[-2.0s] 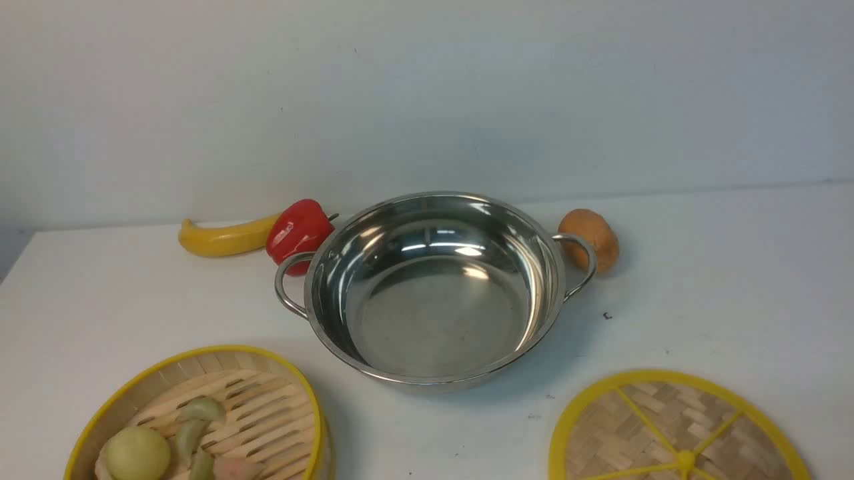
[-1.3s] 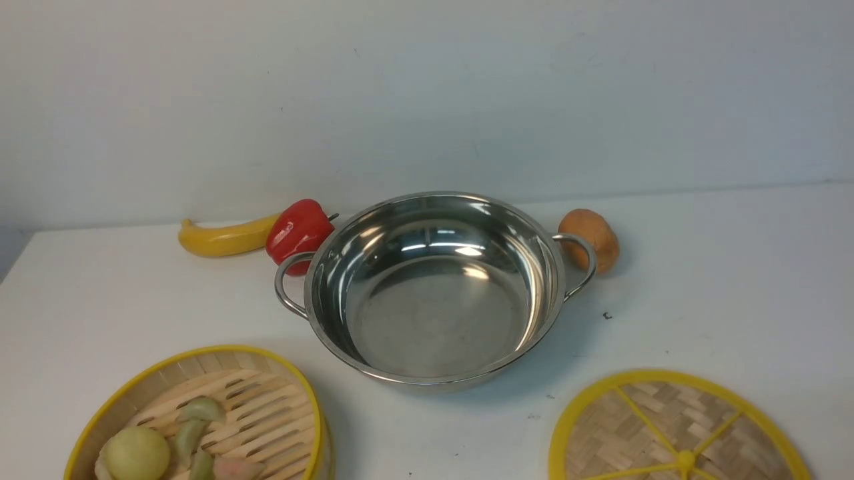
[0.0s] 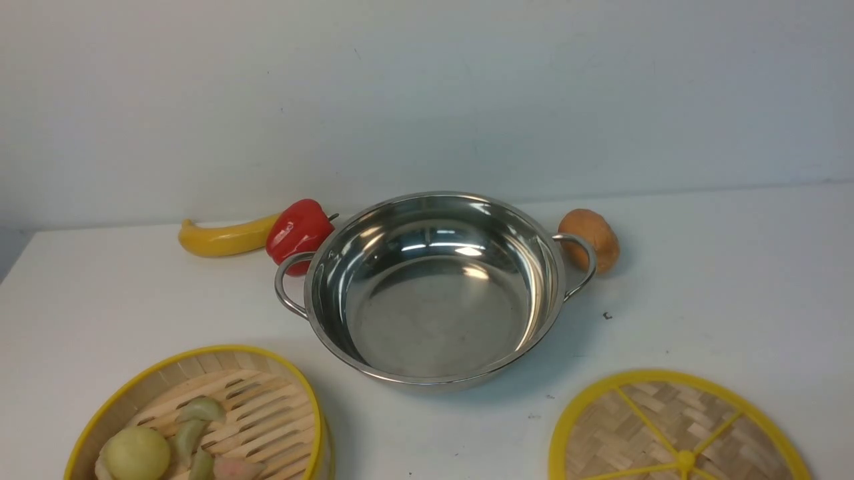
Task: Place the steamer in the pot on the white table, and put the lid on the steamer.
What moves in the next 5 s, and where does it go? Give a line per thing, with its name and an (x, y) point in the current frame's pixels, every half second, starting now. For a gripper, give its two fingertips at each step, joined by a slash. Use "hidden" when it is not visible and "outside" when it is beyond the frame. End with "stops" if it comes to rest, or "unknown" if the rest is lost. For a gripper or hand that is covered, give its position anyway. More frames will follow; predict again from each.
robot's left gripper: outside (37, 477)/outside outside (116, 445)/(146, 451) (216, 378)/(242, 392) (271, 399)/(304, 405) (327, 382)/(364, 377) (334, 413)/(370, 404) (324, 419)/(355, 413) (322, 415)/(353, 410) (332, 408)/(353, 405)

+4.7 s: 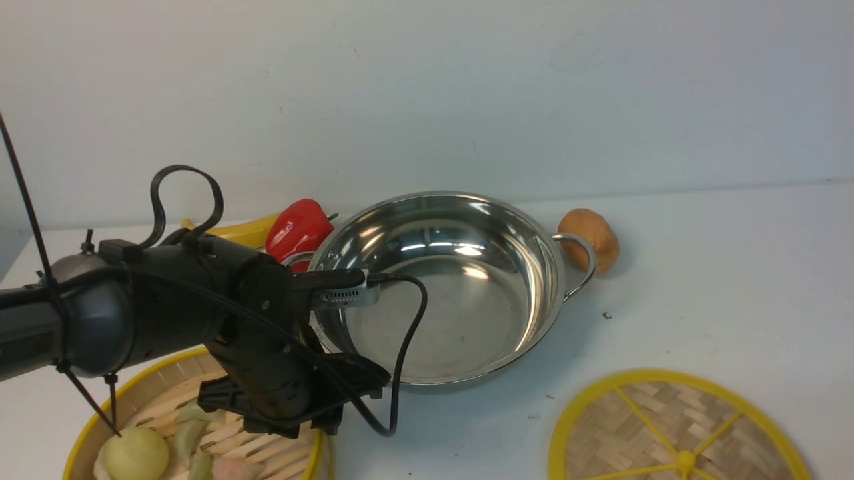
bamboo steamer basket with food: (199, 453) (202, 433) (191, 420) (146, 402) (190, 345) (305, 266) (385, 218) (407, 227) (420, 253) (432, 280) (436, 284)
robot's left gripper: (325, 410)/(355, 404) (340, 408)/(350, 407) (335, 419)/(339, 419) (285, 389)/(291, 389) (296, 283)/(302, 283) (425, 185)/(430, 186) (476, 221)/(480, 224) (490, 251)/(493, 254) (496, 287)/(499, 291) (504, 301)/(507, 304) (491, 289)/(515, 311)

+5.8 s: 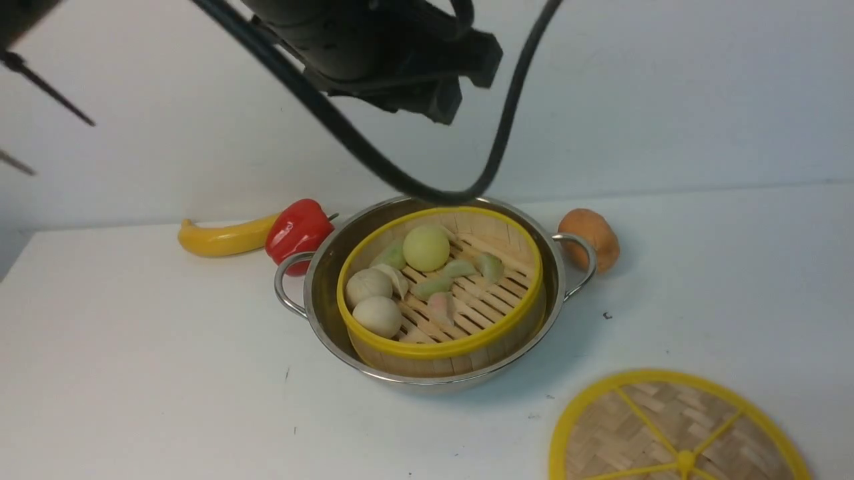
robot's left gripper: (427, 76)/(472, 82) (385, 12)/(407, 13) (5, 62)/(32, 65) (16, 400)/(42, 400) outside stops
robot's right gripper: outside outside outside outside outside outside outside outside outside outside (749, 423)/(774, 403)

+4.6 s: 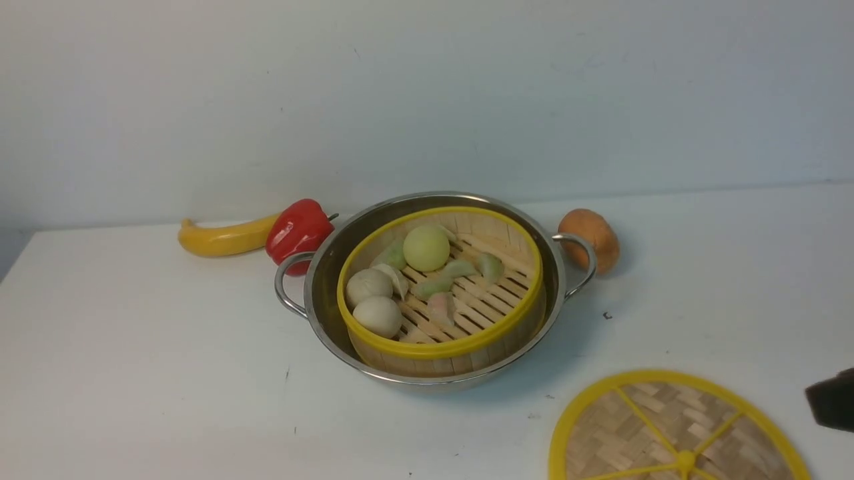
woven lid with yellow rim: (682, 464) (682, 464) (681, 461) (679, 451) (600, 363) (516, 270) (449, 223) (442, 255) (438, 262) stops
robot's right gripper: (833, 400)/outside (731, 431)/(755, 409) (678, 463)/(701, 440) (680, 451)/(690, 441) (670, 285)/(681, 275) (527, 223)/(534, 212) (451, 200)/(457, 189) (439, 222)/(444, 211) (435, 235)/(441, 225) (427, 241)/(432, 230) (428, 254)/(433, 242)

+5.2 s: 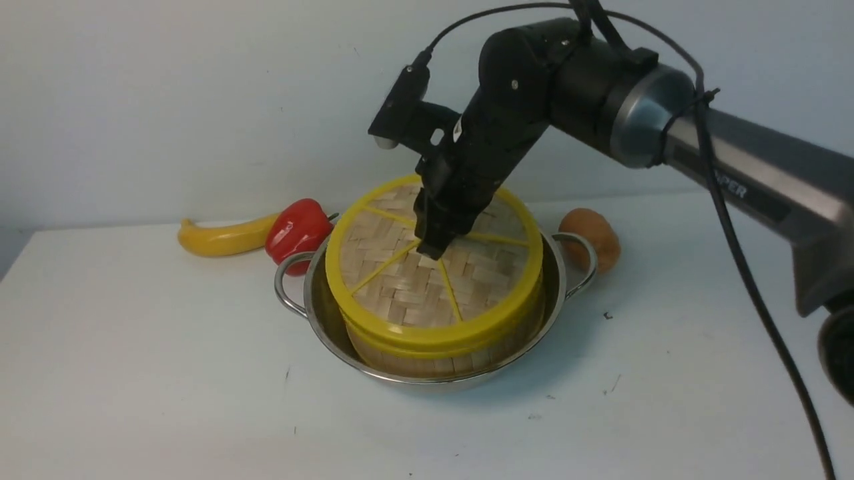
woven lid with yellow rim: (434, 263) (421, 232) (424, 209) (432, 239) (438, 269) (437, 272) (437, 274) (436, 276) (448, 264) (445, 259) (437, 262)
robot's right gripper: (424, 236)/(429, 225) (417, 231)/(422, 220) (412, 162)/(419, 151) (425, 212)/(433, 202) (427, 243)/(435, 234) (424, 245)/(431, 235) (422, 251)/(429, 241) (424, 248)/(431, 239) (433, 243)/(440, 233) (428, 225)/(435, 216) (424, 232)/(431, 224)

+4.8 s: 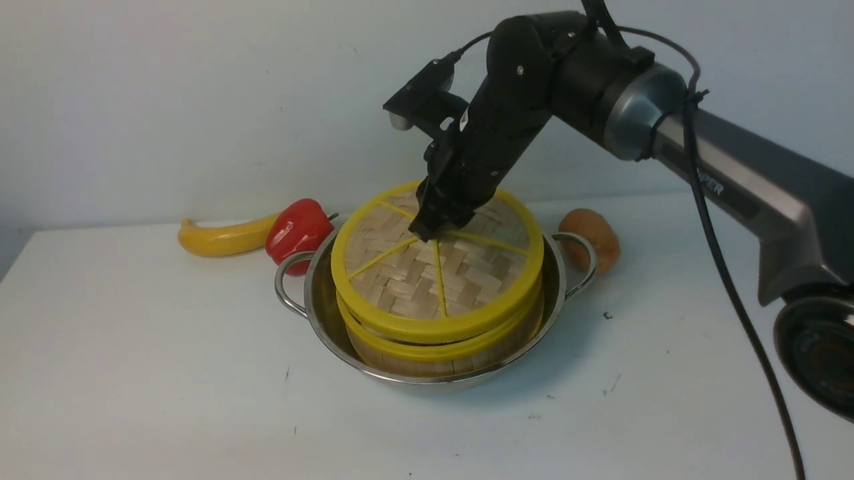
woven lid with yellow rim: (438, 260) (437, 265) (436, 270) (436, 273) stops
robot's right gripper: (425, 232)/(432, 223) (421, 234)/(429, 225) (426, 241)/(434, 232) (422, 242)/(430, 234) (422, 248)/(430, 240) (423, 249)/(438, 233) (378, 167)/(413, 138) outside/(265, 0) (409, 42)/(448, 24) outside outside

